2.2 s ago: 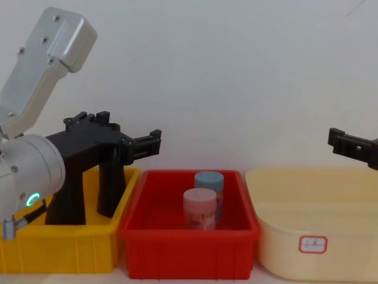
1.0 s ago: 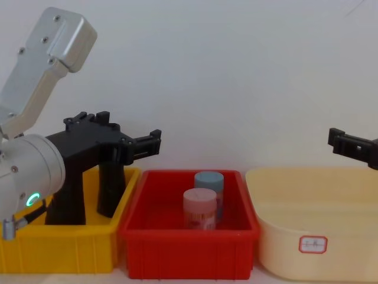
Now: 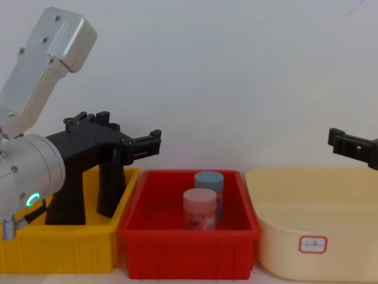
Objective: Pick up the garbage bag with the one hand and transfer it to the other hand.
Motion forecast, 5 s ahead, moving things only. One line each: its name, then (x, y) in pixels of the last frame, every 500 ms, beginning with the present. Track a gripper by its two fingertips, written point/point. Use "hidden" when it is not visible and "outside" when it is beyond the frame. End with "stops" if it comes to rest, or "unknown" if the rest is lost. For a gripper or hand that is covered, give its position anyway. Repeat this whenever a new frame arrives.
black garbage bag roll: (66, 192) (66, 192) (66, 192) (66, 192) (66, 192) (66, 192) (66, 192) (65, 192) (57, 192) (51, 192) (54, 183)
robot's left gripper: (108, 116)/(157, 136) (91, 117)/(139, 138) (41, 126)/(90, 146) (13, 133)/(61, 151) (20, 138)/(67, 153) (31, 150)/(76, 165) (54, 154)/(98, 168) (44, 152)/(90, 165) (39, 152)/(73, 161) (41, 153)/(64, 159) (46, 147)/(65, 152)

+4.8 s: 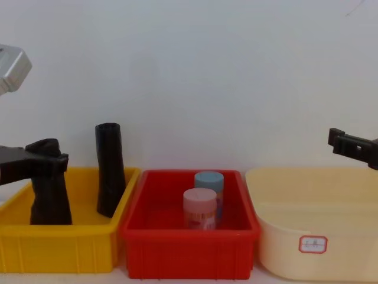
black garbage bag roll: (49, 192) (61, 169) (89, 103) (132, 67) (180, 38) (216, 52) (238, 64) (244, 66) (247, 67) stops
robot's left gripper: (42, 152)/(63, 158) (56, 123)/(74, 128) (77, 59)/(95, 61) outside outside outside (234, 11)/(253, 12) (240, 15)/(260, 17) (242, 17)/(262, 18) stops
robot's right gripper: (330, 133)/outside (330, 133)/outside (330, 133)/outside (330, 133)/outside (330, 133)/outside (330, 133)/outside (330, 133)/outside (313, 129)/(364, 121) (283, 122)/(325, 111) (261, 112)/(298, 101) (253, 111)/(287, 99)

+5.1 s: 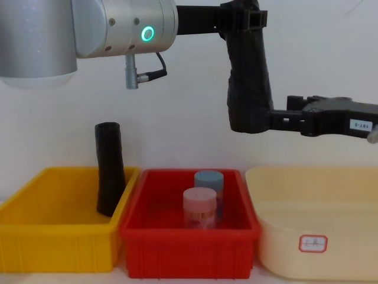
robot's right gripper: (251, 111)/(285, 99) (241, 110)/(274, 97) (239, 114)/(272, 100) (246, 115)/(280, 100) (244, 116)/(278, 102) (248, 111)/(282, 98) (245, 109)/(279, 96) (235, 102)/(269, 89) (222, 91)/(257, 78) (216, 93)/(250, 81) (219, 94)/(242, 85)

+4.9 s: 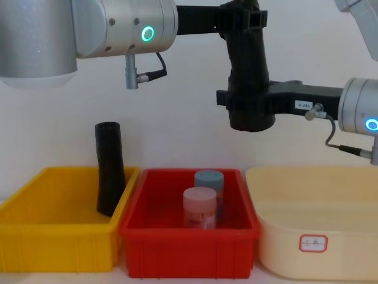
black garbage bag roll: (248, 66) (246, 67) (249, 67) (265, 67) (293, 74) (321, 81) (338, 118) (336, 158) (317, 218) stops
robot's left gripper: (243, 17)/(262, 19) (243, 17)/(262, 19) (237, 17)/(271, 19) (230, 15)/(280, 18) (227, 10)/(276, 10) (196, 7)/(244, 9) (150, 18)/(196, 25) (96, 56)/(142, 68) (67, 80)/(113, 94) (58, 87)/(105, 102) (56, 88)/(103, 103)
robot's right gripper: (217, 94)/(244, 84) (220, 93)/(239, 86) (223, 92)/(242, 85) (239, 90)/(259, 85) (267, 93)/(289, 89) (299, 107)/(322, 103) (318, 144)/(341, 138) (320, 171)/(347, 161) (315, 181)/(357, 166) (315, 182)/(356, 168) (293, 177)/(331, 162)

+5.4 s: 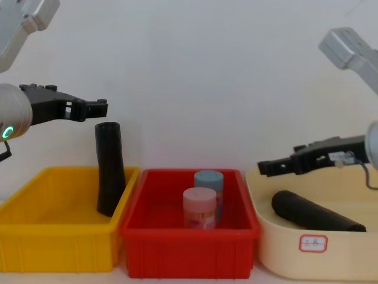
pink-lidded toothpick jar: (200, 216) (200, 216) (200, 216) (200, 216) (200, 216) (200, 216) (200, 216) (200, 216) (201, 215) (203, 207) (212, 170)
robot's right gripper: (260, 166)/(294, 150) (220, 161)/(250, 142) (202, 186)/(229, 163) (197, 202)/(224, 178) (191, 206)/(217, 182) (184, 209)/(210, 184) (182, 216)/(206, 190) (181, 218)/(203, 195) (183, 216)/(199, 199) (184, 206)/(201, 190) (197, 159)/(216, 149)

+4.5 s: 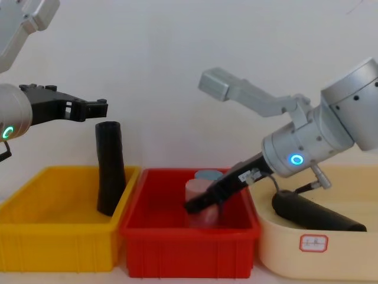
pink-lidded toothpick jar: (203, 207) (212, 170) (252, 126) (299, 100) (351, 120) (370, 169) (368, 209) stops
robot's right gripper: (184, 206)/(201, 190) (197, 159)/(216, 149) (232, 110)/(252, 103) (284, 85)/(308, 79) (335, 112)/(363, 105) (354, 159)/outside (353, 179)/outside (351, 178)/outside (342, 151)/outside (317, 130)/(362, 117) (304, 125)/(349, 112)

